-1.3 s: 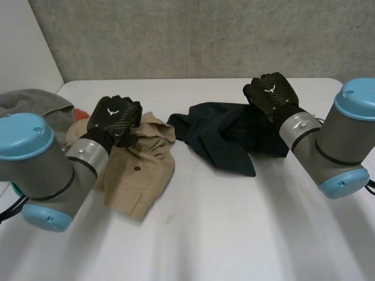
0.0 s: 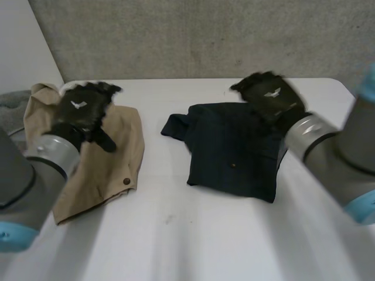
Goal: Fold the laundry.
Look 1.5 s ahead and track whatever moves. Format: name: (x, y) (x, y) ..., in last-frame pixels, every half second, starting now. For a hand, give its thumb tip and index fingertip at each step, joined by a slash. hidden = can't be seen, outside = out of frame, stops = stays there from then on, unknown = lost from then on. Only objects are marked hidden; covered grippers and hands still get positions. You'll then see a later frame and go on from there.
dark navy garment: (234, 145) (234, 145) (227, 114) (220, 83)
left robot hand: (112, 148)/(120, 89) (178, 186)/(191, 139) (182, 112)/(192, 87) (173, 31)/(178, 25)
right robot hand: (252, 135)/(231, 88) (253, 190)/(240, 141) (267, 129)/(258, 95) (281, 57)/(274, 38)

